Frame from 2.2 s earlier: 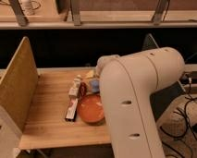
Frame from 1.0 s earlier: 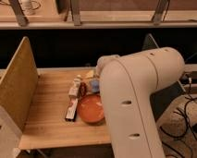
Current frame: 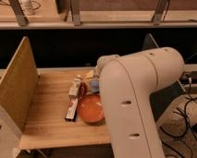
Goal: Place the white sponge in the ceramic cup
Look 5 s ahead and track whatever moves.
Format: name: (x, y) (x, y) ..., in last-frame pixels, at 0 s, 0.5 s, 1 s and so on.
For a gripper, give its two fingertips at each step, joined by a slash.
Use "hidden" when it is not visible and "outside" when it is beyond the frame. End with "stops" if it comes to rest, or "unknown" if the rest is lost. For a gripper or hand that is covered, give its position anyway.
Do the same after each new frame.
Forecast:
robot's right gripper: (86, 78)/(103, 78) (89, 79)/(105, 77) (89, 82)/(105, 78) (89, 84)/(105, 81) (89, 86)/(105, 83) (89, 88)/(103, 86) (94, 86)/(98, 85) (96, 78)/(97, 78) (96, 67)/(97, 67) (94, 63)/(95, 62) (96, 62)/(97, 62)

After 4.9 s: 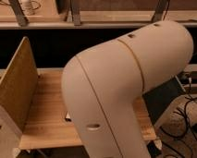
robot's right gripper: (96, 62)/(97, 62) (99, 63)/(100, 63) (104, 67)/(106, 66) (107, 69)/(108, 68) (112, 75)/(113, 75) (110, 79)/(111, 78) (108, 80)/(111, 80) (107, 80)/(112, 79) (101, 80)/(117, 79) stops

